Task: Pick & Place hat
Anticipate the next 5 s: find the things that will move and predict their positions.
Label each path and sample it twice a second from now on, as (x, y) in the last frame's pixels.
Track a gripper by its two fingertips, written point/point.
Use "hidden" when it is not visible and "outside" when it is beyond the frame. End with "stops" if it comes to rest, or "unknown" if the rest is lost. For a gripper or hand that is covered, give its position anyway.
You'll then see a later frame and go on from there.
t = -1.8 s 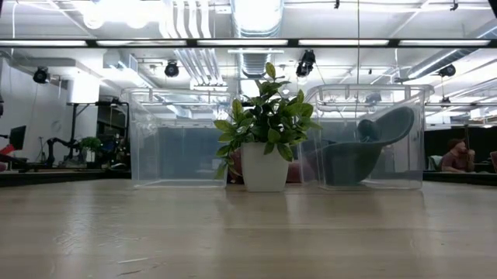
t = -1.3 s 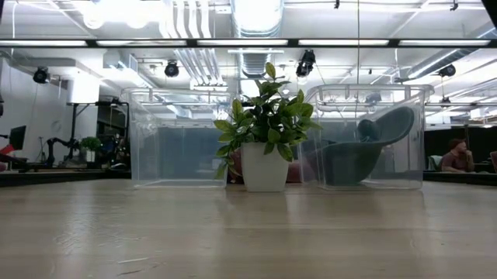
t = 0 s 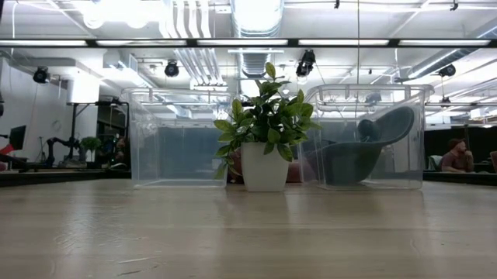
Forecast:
dark green cap: hidden hidden hidden hidden hidden (301, 1) (347, 38) (364, 83) (362, 106) (363, 116) (363, 126)
right gripper: outside outside outside outside outside outside (388, 36)/(392, 38) (379, 60)/(384, 61) (373, 61)/(381, 62) (373, 37)/(385, 37) (373, 12)/(390, 12)

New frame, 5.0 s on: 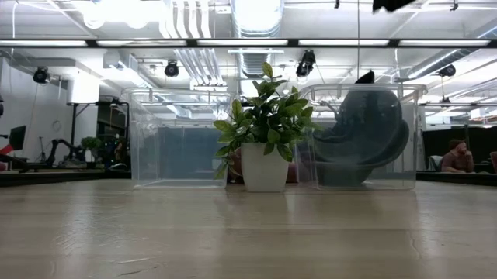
maroon cap: hidden hidden hidden hidden hidden (488, 143) (483, 152) (474, 166) (470, 174) stops

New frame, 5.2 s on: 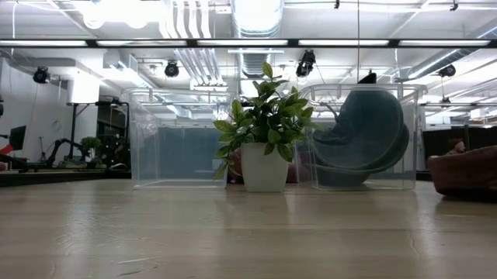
maroon cap: (470, 174) (468, 183) (343, 31) hidden hidden hidden hidden hidden hidden hidden hidden

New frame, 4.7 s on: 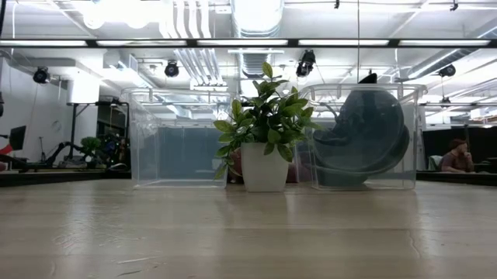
maroon cap: hidden hidden hidden hidden (196, 10) (185, 61) (179, 104) (179, 130) (169, 159) stops
left gripper: outside outside outside outside outside outside (146, 84)/(151, 82) (146, 96)/(156, 95) (151, 78)/(179, 75) (175, 43)/(193, 23) outside

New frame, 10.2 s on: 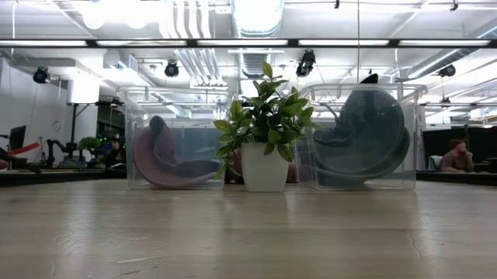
maroon cap: hidden (2, 157) (5, 163) (9, 173) (7, 168) (4, 162) (7, 166) (14, 170) (26, 168) (59, 129) (113, 53)

